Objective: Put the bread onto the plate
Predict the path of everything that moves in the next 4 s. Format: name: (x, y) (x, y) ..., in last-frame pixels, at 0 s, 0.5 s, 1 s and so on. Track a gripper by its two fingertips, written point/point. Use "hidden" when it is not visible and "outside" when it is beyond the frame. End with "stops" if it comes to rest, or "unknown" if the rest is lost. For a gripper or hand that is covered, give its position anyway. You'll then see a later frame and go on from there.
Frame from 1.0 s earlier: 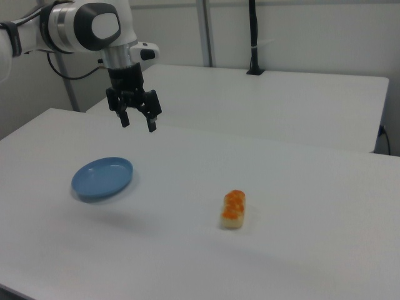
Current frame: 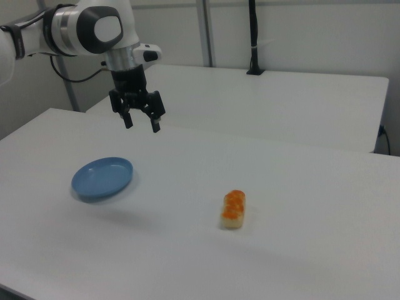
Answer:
orange-topped bread: (233, 209) (233, 209) (233, 209) (209, 192) (175, 168) (145, 153) (130, 160) (114, 168) (105, 172)
black robot gripper: (129, 127)/(156, 131) (186, 156)/(217, 159) (210, 199)/(240, 201) (194, 194)/(220, 197) (163, 170)/(184, 175) (136, 151)/(153, 158) (120, 147)/(139, 153) (104, 143)/(125, 149) (96, 141)/(118, 147)

